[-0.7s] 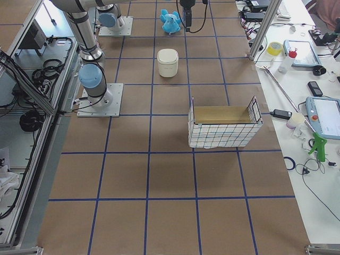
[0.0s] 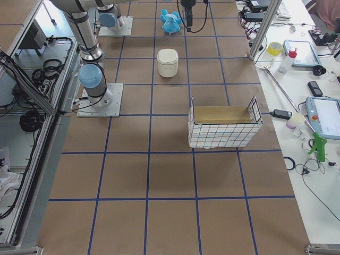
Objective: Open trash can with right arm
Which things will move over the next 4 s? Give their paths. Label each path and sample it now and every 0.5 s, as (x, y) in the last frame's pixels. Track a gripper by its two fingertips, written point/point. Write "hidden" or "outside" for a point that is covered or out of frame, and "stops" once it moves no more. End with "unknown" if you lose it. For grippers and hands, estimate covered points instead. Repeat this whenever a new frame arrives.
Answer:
black robot gripper: (189, 31)/(190, 31) (182, 39)/(183, 39) (175, 47)/(176, 47) (169, 54)/(170, 54) (167, 57)/(169, 57) (173, 46)/(174, 46) (179, 34)/(180, 34) (182, 31)/(183, 31) (184, 30)/(185, 30)

